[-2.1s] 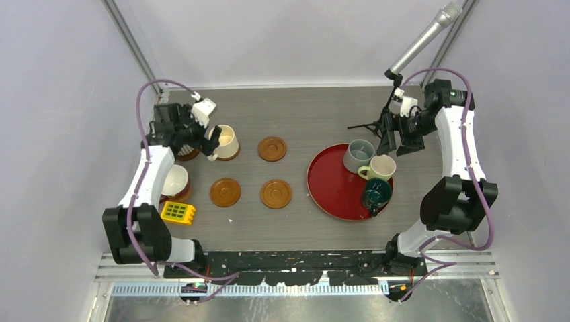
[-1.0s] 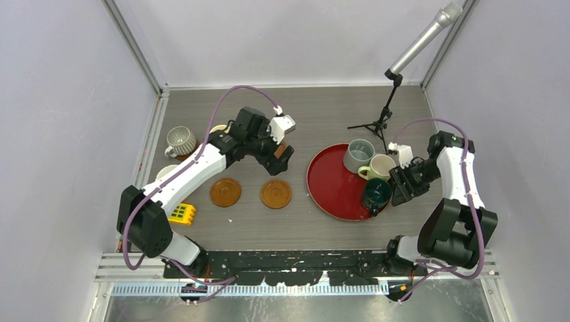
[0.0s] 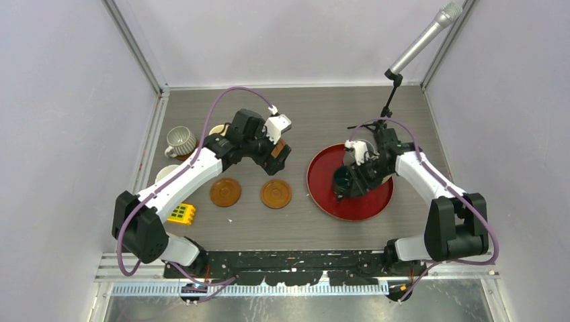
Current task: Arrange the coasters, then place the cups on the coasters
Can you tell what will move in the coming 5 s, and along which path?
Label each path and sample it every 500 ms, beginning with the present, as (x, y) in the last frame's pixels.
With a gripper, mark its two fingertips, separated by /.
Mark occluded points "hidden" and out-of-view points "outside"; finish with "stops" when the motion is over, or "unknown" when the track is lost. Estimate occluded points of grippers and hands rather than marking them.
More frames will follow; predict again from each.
dark green mug: (345, 182) (330, 179) hidden hidden (330, 174) (332, 173) (334, 171) (329, 163) (299, 143) (257, 150) (231, 178)
robot's left gripper: (267, 148)/(284, 166) (287, 164)/(304, 183) (312, 180)/(332, 197) (312, 176)/(334, 191) (305, 176)/(319, 186) (314, 173)/(323, 181) (317, 173)/(324, 181) (318, 173)/(320, 175) (298, 145)/(300, 148) (240, 166)/(243, 168) (218, 190)/(221, 193)
robot's right gripper: (351, 196)/(358, 190) (340, 172)/(349, 166) (357, 155)/(372, 153) (358, 152)/(375, 151) stops

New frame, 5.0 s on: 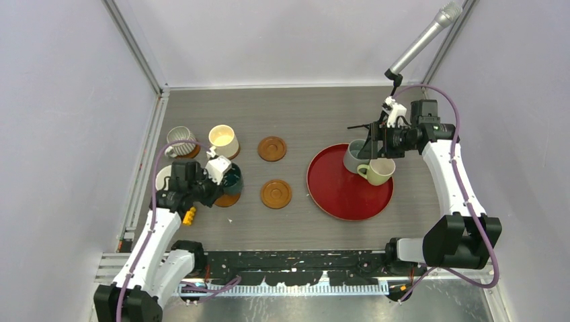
robot's left gripper: (217, 191)/(220, 193) (214, 193)/(217, 195) (214, 196)/(216, 198) (210, 193)/(217, 200) (207, 195)/(217, 206) (209, 199)/(217, 211) (208, 171)/(220, 189) (243, 164)/(253, 182) (246, 161)/(258, 179) stops
robot's right gripper: (359, 156)/(376, 155) (359, 158)/(376, 157) (360, 158)/(377, 157) (360, 158)/(377, 157) (360, 159)/(377, 158) (360, 160)/(377, 158) (361, 158)/(378, 156) (399, 166)/(414, 161) (403, 182)/(407, 167) (395, 182)/(394, 165) (390, 182)/(388, 164)

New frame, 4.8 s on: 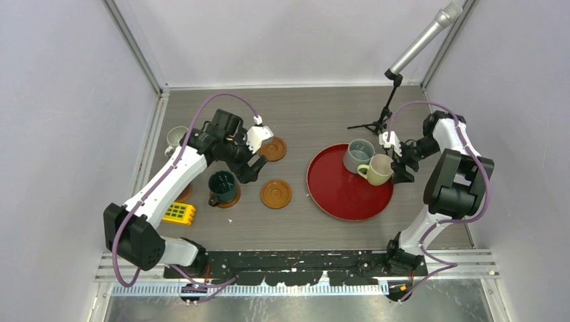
light green mug: (378, 170) (374, 172) (362, 179) (357, 180) (358, 181) (358, 181) (358, 181) (352, 181) (337, 174) (298, 135) (272, 137)
robot's left gripper: (245, 161)/(257, 179) (246, 162)/(258, 180) (267, 163)/(278, 182) (298, 173)/(303, 191) (306, 169)/(310, 188) (319, 167)/(322, 185) (341, 173)/(343, 187) (342, 183)/(342, 185) (324, 181)/(325, 184) (287, 145)/(289, 147) (261, 149)/(263, 151)
robot's right gripper: (392, 182)/(390, 165) (385, 182)/(383, 165) (374, 191)/(372, 175) (368, 194)/(367, 177) (377, 191)/(379, 173) (386, 196)/(390, 178) (392, 195)/(401, 180) (395, 196)/(405, 182) (394, 194)/(404, 181) (394, 187)/(406, 178) (394, 180)/(407, 176)

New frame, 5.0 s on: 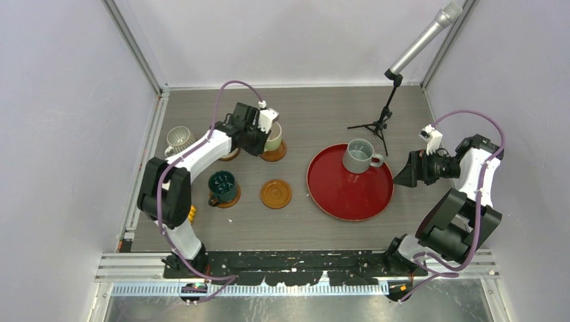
plain grey mug: (360, 156) (360, 156) (360, 156) (360, 156) (360, 156) (359, 156) (354, 159) (348, 165) hidden (348, 165) (348, 163)
robot's left gripper: (260, 149)/(263, 151) (263, 151)/(265, 152) (262, 153)/(264, 155) (257, 148)/(268, 156) (248, 137)/(267, 151) (243, 137)/(263, 152) (243, 134)/(264, 149) (270, 143)/(288, 160) (326, 155)/(344, 175) (338, 164)/(355, 184) (333, 159)/(346, 171)
robot's right gripper: (394, 180)/(407, 176) (394, 180)/(407, 177) (394, 180)/(407, 177) (394, 176)/(407, 172) (380, 165)/(392, 156) (373, 161)/(384, 152) (360, 174)/(369, 166) (343, 184)/(352, 175) (377, 161)/(391, 157) (384, 163)/(399, 161) (390, 164)/(405, 162)

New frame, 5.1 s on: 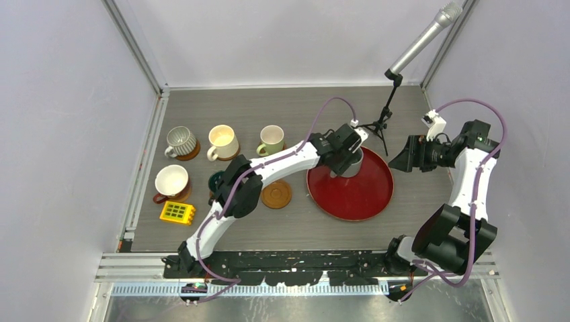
plain grey mug: (347, 162) (344, 163) (342, 164) (339, 166) (336, 168) (332, 170) (330, 171) (330, 169) (331, 167) (326, 163) (305, 165)
robot's left gripper: (332, 160)/(342, 170) (334, 167)/(336, 169) (328, 171)/(331, 174) (324, 170)/(326, 173) (320, 168)/(323, 171) (317, 170)/(320, 174) (312, 170)/(319, 179) (313, 170)/(320, 178) (314, 173)/(317, 177) (316, 165)/(319, 169) (282, 171)/(285, 174)

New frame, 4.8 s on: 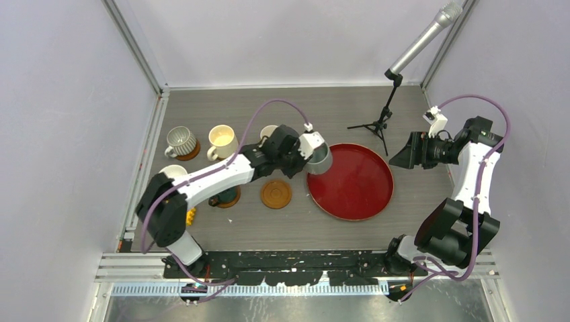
plain grey mug: (317, 158) (285, 175) (274, 187) (275, 189) stops
robot's left gripper: (299, 164)/(301, 168) (262, 183)/(265, 186) (257, 192)/(260, 195) (258, 198)/(262, 200) (263, 200)/(267, 202) (261, 200)/(265, 203) (262, 200)/(266, 203) (259, 196)/(274, 208) (254, 189)/(272, 203) (248, 189)/(254, 194) (250, 192)/(258, 200)

